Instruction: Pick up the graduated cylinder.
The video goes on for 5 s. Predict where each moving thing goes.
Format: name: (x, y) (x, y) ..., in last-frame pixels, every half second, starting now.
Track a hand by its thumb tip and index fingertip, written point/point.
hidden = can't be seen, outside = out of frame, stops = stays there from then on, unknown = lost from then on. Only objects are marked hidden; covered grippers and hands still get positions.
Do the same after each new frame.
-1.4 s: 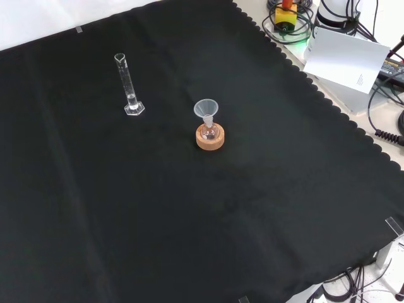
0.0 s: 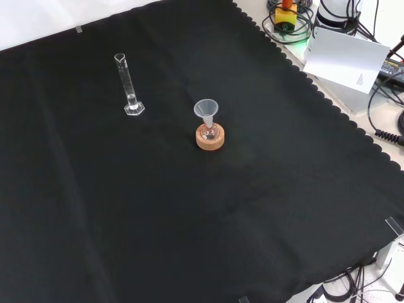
five-fingered robot hand: outside outside (153, 25)/(113, 16) (146, 32)/(106, 23) (137, 42)/(97, 33) (134, 47)/(93, 37) (138, 56)/(97, 47) (140, 67)/(101, 59) (140, 75)/(102, 68) (140, 79)/(105, 75) (138, 82)/(106, 79)

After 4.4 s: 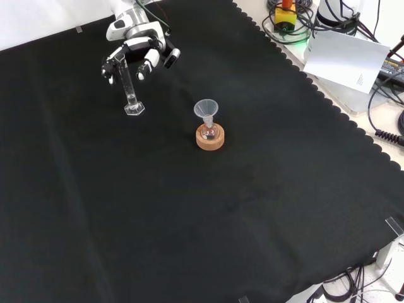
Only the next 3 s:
five-fingered robot hand: (140, 78)/(104, 74) (138, 81)/(106, 78) (137, 84)/(107, 82) (136, 85)/(108, 84) (136, 85)/(112, 85) (135, 86)/(117, 86) (134, 86)/(119, 86)

